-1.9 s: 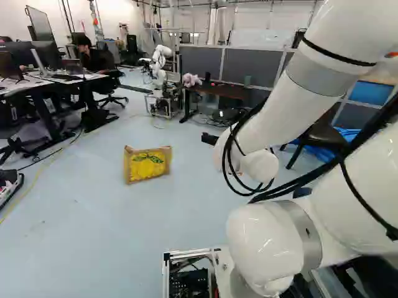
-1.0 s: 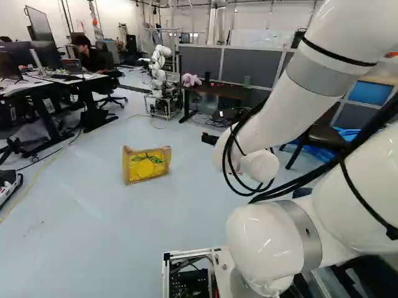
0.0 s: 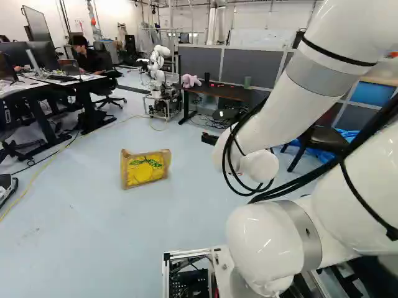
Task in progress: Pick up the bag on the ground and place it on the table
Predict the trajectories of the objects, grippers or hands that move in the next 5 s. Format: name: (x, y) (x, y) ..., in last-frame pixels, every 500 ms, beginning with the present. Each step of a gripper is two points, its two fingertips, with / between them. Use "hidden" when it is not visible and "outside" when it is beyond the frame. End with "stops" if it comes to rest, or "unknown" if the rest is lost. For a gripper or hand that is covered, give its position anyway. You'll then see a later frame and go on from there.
yellow lemon-print tote bag: (146, 168) (152, 170) (162, 170) (174, 173) (186, 177) (199, 185) (210, 194) (215, 204) (216, 210) stops

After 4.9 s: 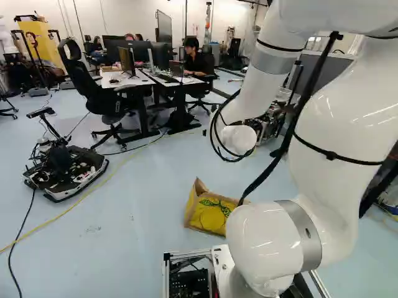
robot's right gripper: (208, 133)/(232, 134) (212, 139)/(235, 143) (213, 147)/(234, 152) (212, 153)/(232, 161) (213, 160)/(232, 170) (215, 166)/(233, 178) (214, 172)/(231, 185) (213, 177)/(226, 193) (214, 181)/(222, 197) (217, 183)/(219, 200) (219, 187)/(216, 203)

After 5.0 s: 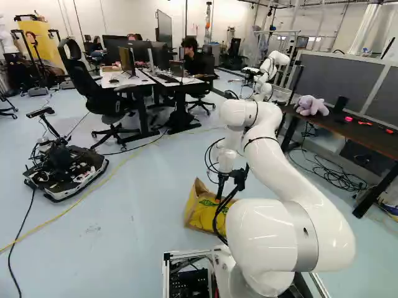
robot's right gripper: (219, 187)/(216, 203) (219, 191)/(215, 206) (218, 194)/(214, 209) (218, 196)/(214, 212) (216, 202)/(214, 208) (215, 205)/(215, 205) (215, 203)/(215, 204) (214, 202)/(213, 203) (213, 201)/(213, 202) (214, 202)/(214, 202) (215, 205)/(215, 206)

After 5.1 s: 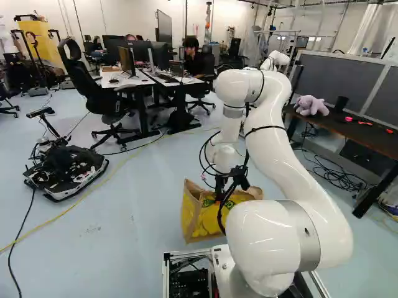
yellow lemon-print tote bag: (218, 210) (221, 214) (226, 217) (231, 219) (233, 215) (231, 206) (226, 199) (222, 191) (218, 181) (213, 174) (214, 170)
robot's right gripper: (216, 206)/(216, 207) (218, 209)/(219, 210) (222, 212)/(222, 213) (227, 215)/(227, 216) (229, 214)/(229, 215) (226, 202)/(227, 202) (223, 195)/(223, 196) (220, 185)/(220, 186) (216, 176)/(216, 176) (213, 169)/(213, 170) (215, 161)/(215, 162)

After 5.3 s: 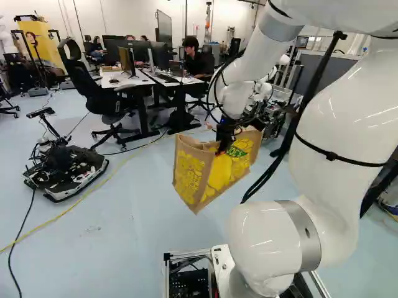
yellow lemon-print tote bag: (215, 168) (220, 161) (220, 153) (221, 145) (220, 135) (220, 126) (220, 120) stops
robot's right gripper: (217, 158)/(218, 158) (223, 152)/(223, 153) (225, 146)/(226, 146) (225, 137)/(225, 137) (224, 126)/(225, 127) (224, 117)/(224, 117) (223, 110)/(223, 110) stops

